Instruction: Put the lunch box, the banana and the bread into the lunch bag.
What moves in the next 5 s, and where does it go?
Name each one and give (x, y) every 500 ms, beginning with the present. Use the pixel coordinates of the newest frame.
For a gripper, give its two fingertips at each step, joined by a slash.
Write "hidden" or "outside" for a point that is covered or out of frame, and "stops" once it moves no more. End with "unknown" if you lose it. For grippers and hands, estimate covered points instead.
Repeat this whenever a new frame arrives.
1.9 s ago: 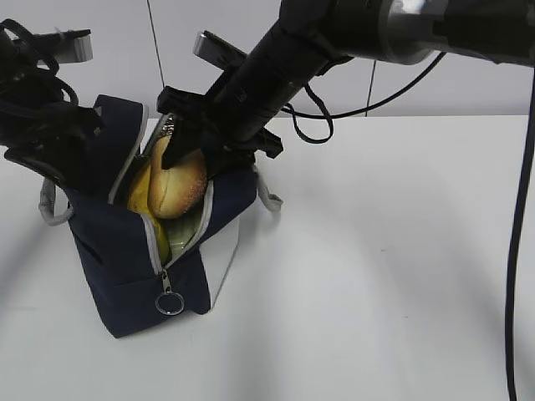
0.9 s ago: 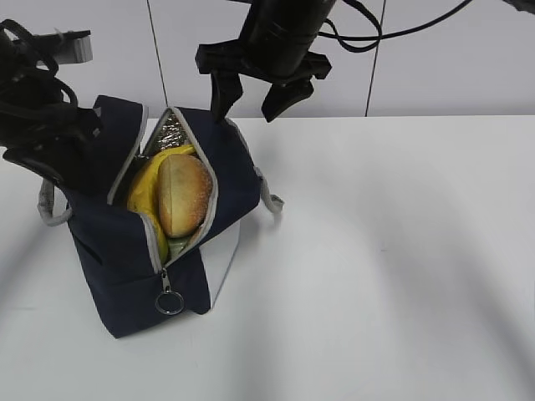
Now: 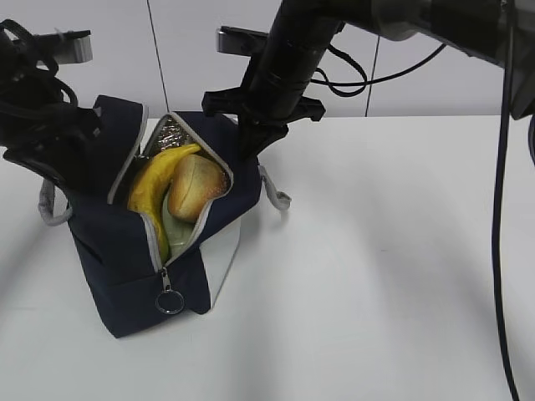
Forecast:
navy lunch bag: (159, 215) (196, 185) (226, 172) (257, 159) (273, 152) stops
golden bread roll: (197, 188) (216, 170) (246, 159) (277, 148) (292, 143) stops
yellow banana: (153, 196) (192, 175) (225, 165) (258, 155) (277, 153) stops
pale green lunch box: (178, 227) (210, 213) (239, 201) (267, 188) (282, 181) hidden hidden hidden hidden hidden hidden
robot's left gripper: (112, 187)/(114, 187) (173, 143)/(175, 142) (213, 89)/(214, 88) (231, 102)/(233, 101) (225, 113)/(243, 96) (214, 128)/(236, 112) (167, 105)/(193, 95) (82, 95)/(115, 91) (32, 117)/(69, 114) outside/(31, 137) outside/(26, 136)
robot's right gripper: (244, 154)/(246, 154) (281, 106)/(281, 106) (325, 77)/(325, 77) (336, 78)/(336, 78) (298, 98)/(333, 96) (290, 69)/(333, 69) (309, 65)/(357, 56) (350, 68)/(400, 59) (377, 132)/(423, 120) (371, 112)/(414, 101) (366, 150)/(406, 135)

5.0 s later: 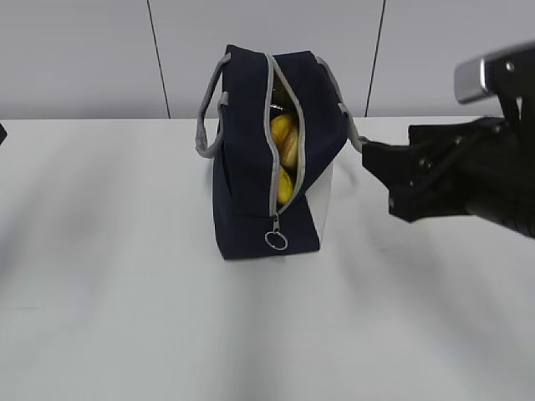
robot's right gripper: (366, 158)/(406, 142) (361, 225)/(397, 205) (316, 252)/(346, 233) (282, 252)/(309, 233) (275, 253)/(299, 237) (274, 264)/(296, 249) (271, 255)/(289, 243) (276, 252)/(283, 247) (276, 252)/(276, 252) (283, 241)/(283, 241) (292, 205)/(292, 205)

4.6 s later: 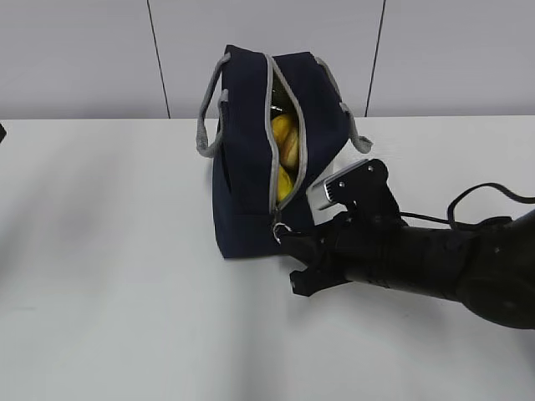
navy lunch bag: (273, 153) (273, 148) (272, 143) (270, 136) (269, 133) (269, 133) (269, 134) (268, 138) (267, 141) (260, 151) (250, 163)
robot's left gripper: outside/(24, 135) outside/(25, 135) outside/(32, 134) (6, 136)/(40, 132) (77, 111)/(104, 105) (185, 115)/(207, 114) (235, 117)/(257, 116) (252, 108)/(265, 107) (256, 135)/(258, 136) (242, 133)/(244, 134) (231, 170)/(232, 172)
robot's right gripper: (287, 240)/(287, 240) (294, 199)/(294, 199) (285, 153)/(285, 153) (281, 71)/(281, 71) (281, 56)/(281, 56) (281, 56)/(281, 56) (281, 56)/(281, 56) (281, 56)/(281, 56) (283, 54)/(283, 54) (289, 25)/(289, 25) (288, 32)/(288, 32)

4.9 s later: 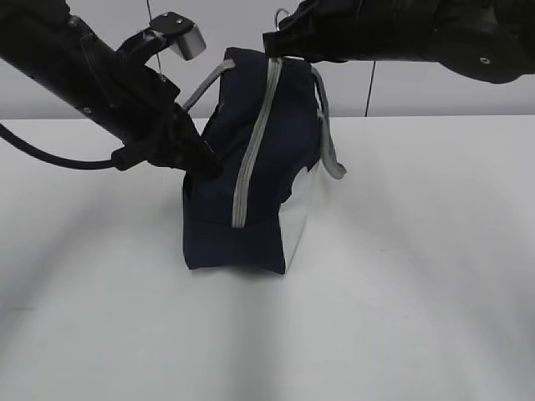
navy lunch bag: (252, 161) (243, 168) (236, 175) (234, 179) (234, 180) (235, 181) (234, 182) (228, 173) (222, 162) (216, 163) (213, 164)
robot's left gripper: (235, 165)/(236, 166) (214, 177)/(215, 179) (201, 172)/(202, 173) (195, 127)/(214, 135) (216, 67)/(241, 70) (236, 91)/(258, 91) (247, 108)/(256, 108) (236, 91)/(236, 91) (229, 75)/(229, 75) (223, 75)/(223, 75) (218, 68)/(218, 68)
robot's right gripper: (290, 30)/(290, 30) (280, 30)/(280, 30) (293, 40)/(293, 40) (294, 39)/(294, 39) (295, 39)/(295, 39) (295, 39)/(295, 39) (295, 39)/(295, 39) (295, 39)/(295, 39) (311, 43)/(311, 43) (318, 71)/(318, 71) (317, 90)/(317, 90)

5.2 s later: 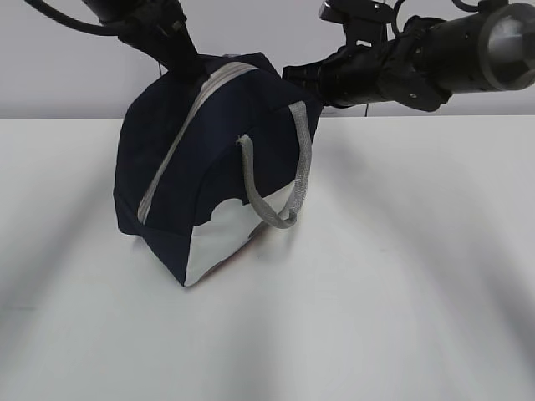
navy lunch bag: (212, 165) (213, 171) (213, 177) (214, 184) (214, 184) (212, 184) stops
robot's left gripper: (218, 68)/(218, 68) (218, 69)/(218, 69) (218, 75)/(218, 75) (229, 112)/(229, 112) (229, 113)/(229, 113) (221, 118)/(222, 118) (200, 106)/(222, 107) (147, 77)/(172, 76) (66, 98)/(96, 98) outside/(30, 102) outside
robot's right gripper: (317, 90)/(317, 90) (316, 89)/(318, 90) (304, 88)/(327, 87) (355, 62)/(382, 52) (394, 108)/(420, 92) (385, 147)/(414, 136) (391, 164)/(422, 153) (379, 162)/(410, 152) (399, 115)/(433, 104) (504, 113)/outside outside

